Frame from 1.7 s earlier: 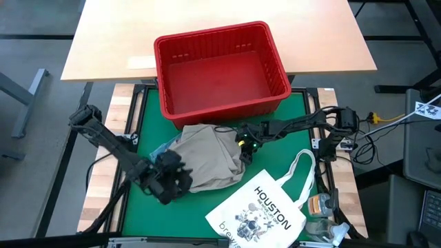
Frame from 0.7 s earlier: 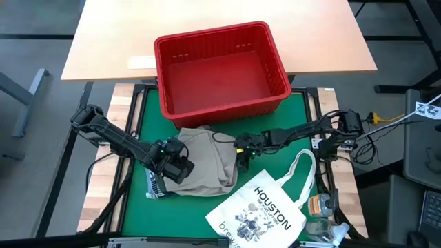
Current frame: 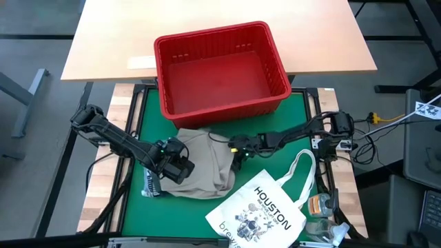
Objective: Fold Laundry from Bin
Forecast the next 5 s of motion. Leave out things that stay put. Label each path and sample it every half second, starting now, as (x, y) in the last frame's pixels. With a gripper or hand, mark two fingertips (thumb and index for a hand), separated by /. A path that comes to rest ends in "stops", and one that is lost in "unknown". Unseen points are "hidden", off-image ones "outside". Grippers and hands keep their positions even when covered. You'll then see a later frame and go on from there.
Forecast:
stack of folded grey, dark and blue shirts: (191, 165) (190, 165) (189, 166) (188, 167) (187, 168) (186, 169) (185, 169) (187, 170) (191, 170) (203, 167) (210, 166)
robot's left gripper: (179, 153)/(186, 158) (180, 153)/(188, 159) (173, 152)/(180, 157) (150, 157)/(158, 162) (149, 166)/(157, 171) (156, 170)/(163, 176) (163, 168)/(170, 174) (163, 169)/(170, 175) (161, 169)/(169, 175) stops
robot's right gripper: (225, 164)/(230, 155) (222, 166)/(227, 158) (222, 167)/(227, 158) (222, 168)/(228, 160) (218, 171)/(223, 163) (218, 174)/(223, 166) (214, 176)/(219, 169) (214, 173)/(216, 169) (221, 174)/(221, 174) (238, 169)/(238, 169) (242, 162)/(242, 162)

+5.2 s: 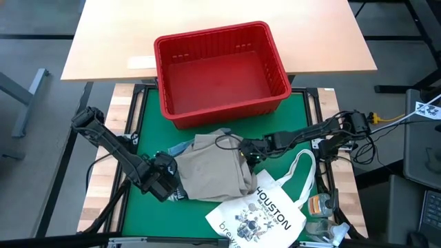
stack of folded grey, dark and blue shirts: (210, 166) (214, 166) (216, 165) (216, 165) (218, 165) (218, 165) (219, 165) (220, 165) (224, 165) (227, 165) (229, 166)
robot's left gripper: (162, 169)/(169, 175) (162, 168)/(170, 174) (168, 168)/(175, 173) (161, 170)/(168, 175) (175, 166)/(182, 170) (180, 165)/(187, 168) (181, 168)/(188, 171) (188, 168)/(195, 170) (198, 165)/(200, 166) (202, 169)/(202, 169) (208, 170)/(209, 170)

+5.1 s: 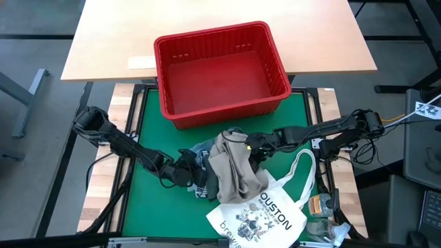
stack of folded grey, dark and blue shirts: (229, 166) (229, 167) (229, 162) (231, 154) (233, 142) (232, 119) (230, 92) (224, 74) (221, 68) (220, 73) (218, 76)
robot's left gripper: (209, 169)/(209, 169) (214, 169)/(214, 169) (216, 165)/(216, 165) (217, 152)/(217, 152) (223, 135)/(223, 135) (225, 113)/(225, 113) (222, 86)/(222, 86) (214, 69)/(214, 69) (211, 66)/(211, 66) (200, 75)/(200, 75) (193, 73)/(196, 74)
robot's right gripper: (245, 162)/(246, 162) (240, 164)/(241, 163) (239, 160)/(239, 159) (241, 152)/(242, 151) (243, 144)/(243, 143) (243, 124)/(243, 123) (241, 95)/(242, 94) (234, 76)/(234, 76) (236, 64)/(236, 64) (236, 72)/(237, 72) (236, 74)/(237, 74)

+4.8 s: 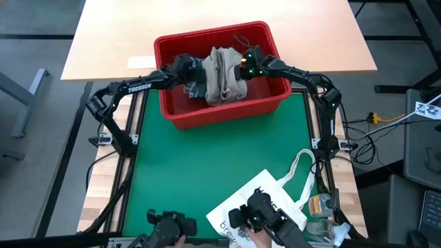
hand on the left: (184, 236)/(169, 229) outside outside outside outside (182, 226)/(169, 220) (181, 233)/(168, 226) outside outside outside outside
hand on the right: (247, 229)/(260, 221) (255, 225)/(269, 219) (264, 222)/(278, 216) (257, 228)/(271, 221) (246, 230)/(259, 222) (244, 221)/(257, 213) (248, 228)/(262, 220) outside outside outside (226, 222)/(238, 214)
robot's left gripper: (195, 74)/(197, 74) (189, 68)/(193, 69) (183, 59)/(187, 61) (195, 66)/(198, 67) (205, 70)/(208, 72) (200, 75)/(203, 76) (199, 65)/(202, 67) (210, 81)/(212, 83) (205, 90)/(207, 93) stops
robot's right gripper: (236, 74)/(237, 74) (235, 74)/(239, 73) (245, 60)/(250, 59) (246, 47)/(251, 45) (231, 65)/(236, 61) (233, 72)/(238, 69) (234, 60)/(240, 57) (232, 75)/(236, 71) (230, 92)/(234, 87) (229, 93)/(233, 88) (213, 66)/(218, 60)

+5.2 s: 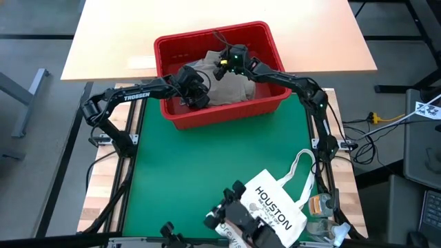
hand on the right: (226, 222)/(238, 214) (230, 212)/(243, 205) outside outside outside outside outside outside outside outside outside
robot's left gripper: (203, 91)/(206, 94) (204, 92)/(206, 94) (198, 82)/(201, 85) (171, 100)/(171, 100) (167, 122)/(167, 122) (170, 130)/(170, 130) (174, 139)/(174, 139) (174, 139)/(174, 139) (174, 139)/(174, 139) (173, 143)/(173, 144) (173, 145)/(173, 145)
robot's right gripper: (214, 61)/(219, 56) (220, 62)/(225, 58) (226, 47)/(230, 42) (259, 68)/(260, 67) (288, 112)/(288, 112) (284, 134)/(284, 133) (276, 143)/(276, 142) (276, 140)/(276, 140) stops

